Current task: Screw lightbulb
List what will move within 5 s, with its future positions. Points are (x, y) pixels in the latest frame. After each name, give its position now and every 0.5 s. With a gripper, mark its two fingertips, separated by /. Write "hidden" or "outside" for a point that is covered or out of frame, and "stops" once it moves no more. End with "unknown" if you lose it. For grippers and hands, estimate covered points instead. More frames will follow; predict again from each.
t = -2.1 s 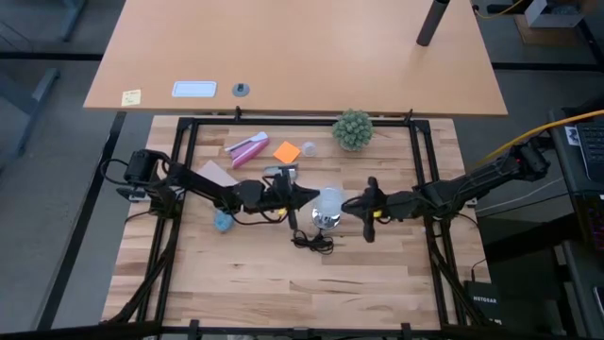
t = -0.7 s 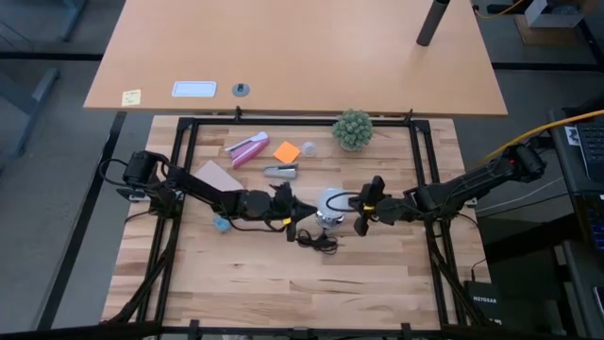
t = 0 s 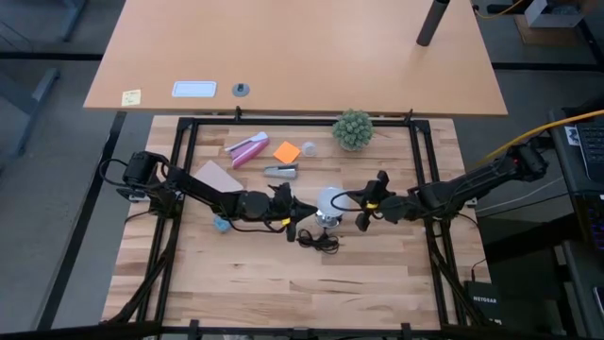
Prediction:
large white light bulb: (332, 202) (332, 201) (331, 201) (331, 201) (332, 198) (328, 194) (327, 190) (329, 192) stops
robot's left gripper: (318, 210)/(318, 210) (320, 197)/(320, 197) (318, 185)/(318, 185) (318, 185)/(318, 185) (319, 197)/(319, 197) (318, 206)/(318, 206) (320, 205)/(320, 205) (320, 188)/(320, 188) (322, 170)/(322, 170) (324, 181)/(324, 181) (324, 182)/(324, 182)
robot's right gripper: (347, 194)/(347, 194) (348, 210)/(348, 210) (340, 220)/(340, 220) (340, 218)/(340, 218) (340, 212)/(340, 212) (343, 199)/(343, 199) (343, 190)/(343, 190) (342, 209)/(342, 209) (344, 210)/(344, 210) (344, 201)/(344, 201) (344, 208)/(344, 208)

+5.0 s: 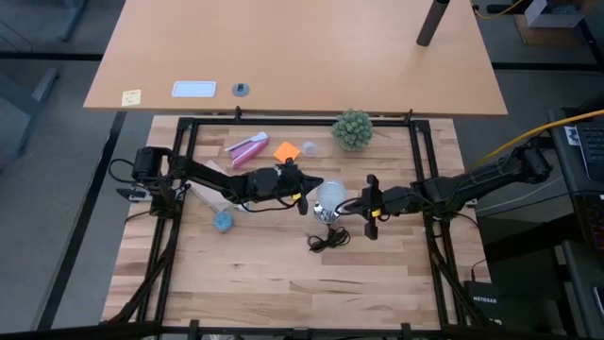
large white light bulb: (331, 195) (332, 196) (334, 197) (335, 198) (334, 198) (330, 197) (326, 197) (322, 196) (319, 196) (317, 197) (312, 198)
chrome lamp base with black cord: (327, 211) (327, 211) (329, 211) (331, 212) (331, 212) (332, 212) (332, 212) (333, 212) (334, 213) (338, 213) (340, 211)
robot's left gripper: (324, 182)/(324, 182) (323, 184)/(323, 184) (324, 191)/(324, 191) (325, 200)/(325, 200) (325, 194)/(325, 194) stops
robot's right gripper: (344, 208)/(344, 208) (344, 202)/(345, 202) (347, 199)/(347, 199) (348, 193)/(348, 193) (347, 192)/(347, 192) (348, 193)/(348, 193) (347, 196)/(347, 196) (343, 208)/(344, 206) (331, 212)/(336, 200) (325, 206)/(331, 195) (326, 202)/(327, 199)

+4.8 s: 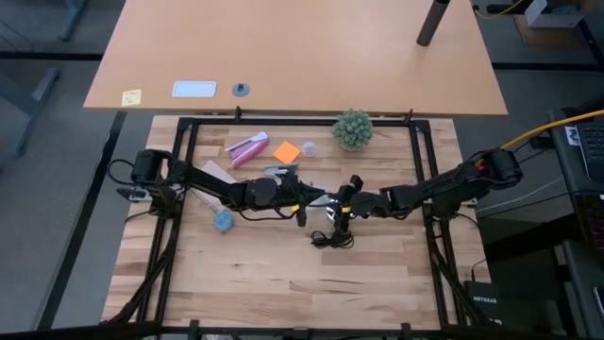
large white light bulb: (315, 196) (306, 200) (297, 203) stops
robot's left gripper: (325, 192)/(325, 192) (324, 187)/(324, 187) (312, 200)/(312, 200) (267, 180)/(267, 180) (213, 152)/(213, 152) (235, 184)/(235, 184) (244, 198)/(244, 198) (244, 201)/(244, 201) (243, 206)/(243, 206) (240, 206)/(240, 206) (236, 200)/(236, 200)
robot's right gripper: (325, 204)/(328, 197) (326, 201)/(326, 200) (324, 195)/(324, 195) (356, 172)/(356, 171) (385, 152)/(385, 151) (376, 189)/(376, 188) (366, 209)/(366, 208) (365, 213)/(365, 212) (366, 215)/(366, 214) (367, 213)/(367, 212) (372, 208)/(371, 207)

